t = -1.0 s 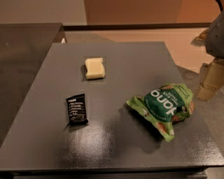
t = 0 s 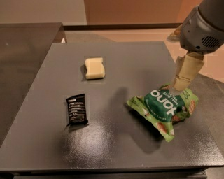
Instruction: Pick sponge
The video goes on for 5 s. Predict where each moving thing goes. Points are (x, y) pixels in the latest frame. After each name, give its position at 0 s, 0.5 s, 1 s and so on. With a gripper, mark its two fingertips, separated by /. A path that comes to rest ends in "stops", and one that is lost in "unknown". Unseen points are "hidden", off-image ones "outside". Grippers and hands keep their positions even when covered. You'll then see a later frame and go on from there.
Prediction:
yellow sponge: (95, 69) (95, 69) (95, 69) (95, 69) (95, 69) (95, 69) (95, 69) (95, 69) (94, 69) (93, 65) (93, 58)
robot gripper: (175, 93)/(169, 40) (154, 85)/(149, 37) (135, 77)/(133, 35) (122, 76)/(122, 38) (113, 78)/(114, 43) (107, 81)/(108, 47) (101, 83)/(103, 50) (97, 82)/(99, 54) (94, 78)/(96, 58) (94, 73)/(96, 54) (94, 66)/(96, 48)

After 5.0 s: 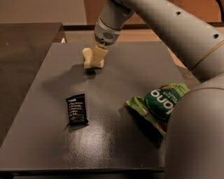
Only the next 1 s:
yellow sponge: (93, 58) (93, 43) (93, 30)
robot gripper: (94, 66)/(96, 48) (95, 53)/(95, 32) (96, 41)/(95, 19)

